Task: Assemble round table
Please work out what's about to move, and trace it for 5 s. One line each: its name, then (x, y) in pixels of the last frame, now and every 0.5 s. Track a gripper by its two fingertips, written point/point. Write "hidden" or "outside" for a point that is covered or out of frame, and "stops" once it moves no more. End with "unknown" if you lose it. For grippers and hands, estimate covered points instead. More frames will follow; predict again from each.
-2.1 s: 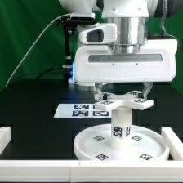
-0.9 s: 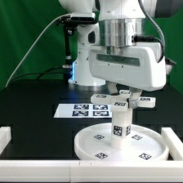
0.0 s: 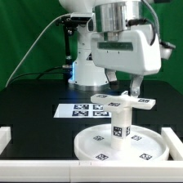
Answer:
gripper: (115, 89)/(132, 94) (112, 92)/(143, 92) (109, 93)/(141, 90) (110, 96)/(140, 93) (109, 103)/(138, 100) (112, 102)/(133, 101) (113, 101)/(132, 103) (115, 102)/(128, 105) (110, 88)/(138, 89) (109, 95)/(141, 92) (101, 96)/(128, 91)

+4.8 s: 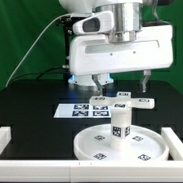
white cross-shaped table base: (122, 102) (122, 102) (122, 102) (119, 103) (117, 103) stops
white cylindrical table leg: (121, 129) (121, 129) (121, 129) (118, 129) stops
white round tabletop: (121, 146) (121, 146) (121, 146) (118, 146) stops
gripper: (105, 96)/(135, 92) (102, 96)/(127, 92) (107, 101)/(133, 96) (109, 101)/(131, 97) (118, 99)/(121, 99) (122, 96)/(122, 96) (109, 94)/(123, 92) (99, 98)/(129, 94) (101, 104)/(132, 100) (106, 104)/(126, 101) (106, 103)/(127, 102)

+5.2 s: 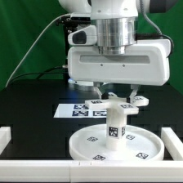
white cross-shaped table base: (117, 103) (121, 103) stops
white cylindrical table leg: (116, 129) (120, 129) stops
white round tabletop: (117, 146) (121, 146) stops
gripper: (107, 102)/(127, 104) (113, 101)/(129, 105) (117, 101)/(127, 106) (113, 92)/(135, 97) (109, 90)/(140, 90) (106, 91)/(139, 88) (105, 94)/(135, 89) (103, 103)/(130, 97) (105, 106)/(133, 101) (109, 106)/(128, 103) (110, 105)/(131, 104)

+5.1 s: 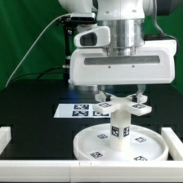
gripper: (111, 105)/(133, 105) (114, 103)/(132, 107) (116, 102)/(128, 107) (117, 101)/(128, 106) (112, 84)/(138, 86) (110, 90)/(142, 88) (108, 98)/(137, 93) (108, 103)/(135, 98) (107, 107)/(135, 103) (111, 106)/(131, 104) (112, 105)/(134, 106)

